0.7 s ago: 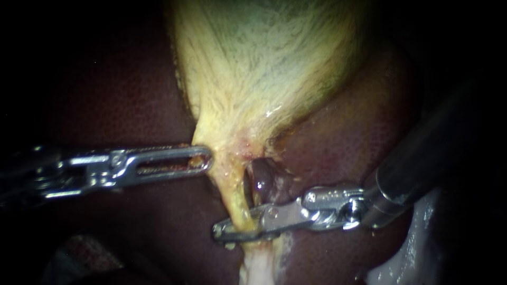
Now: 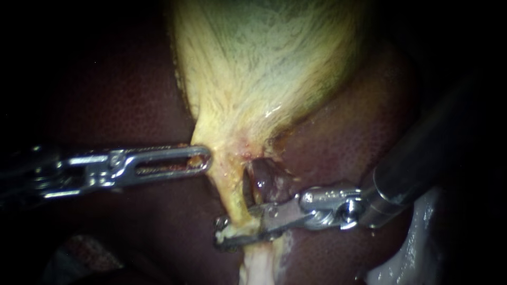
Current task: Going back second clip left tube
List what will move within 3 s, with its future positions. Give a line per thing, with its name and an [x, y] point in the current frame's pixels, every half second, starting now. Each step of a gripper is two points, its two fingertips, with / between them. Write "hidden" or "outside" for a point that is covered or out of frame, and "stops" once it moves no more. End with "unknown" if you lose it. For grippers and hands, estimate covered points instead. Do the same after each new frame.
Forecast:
right gripper: [219, 222]/[218, 245] [217, 207]/[221, 250] [210, 217]/[215, 260] [209, 217]/[217, 260] [250, 188]/[257, 234] [278, 169]/[284, 217] [305, 150]/[311, 201]

